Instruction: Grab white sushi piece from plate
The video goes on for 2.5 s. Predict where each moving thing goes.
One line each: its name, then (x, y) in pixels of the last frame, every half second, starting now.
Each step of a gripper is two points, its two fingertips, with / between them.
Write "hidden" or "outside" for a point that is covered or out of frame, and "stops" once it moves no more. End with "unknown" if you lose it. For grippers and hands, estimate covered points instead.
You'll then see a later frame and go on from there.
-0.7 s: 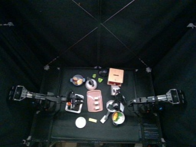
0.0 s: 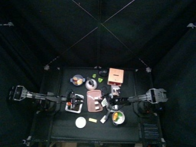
robot's right gripper: (98, 102)/(102, 98) (94, 102)/(97, 97) (95, 101)/(97, 95) (94, 101)/(97, 95) stops

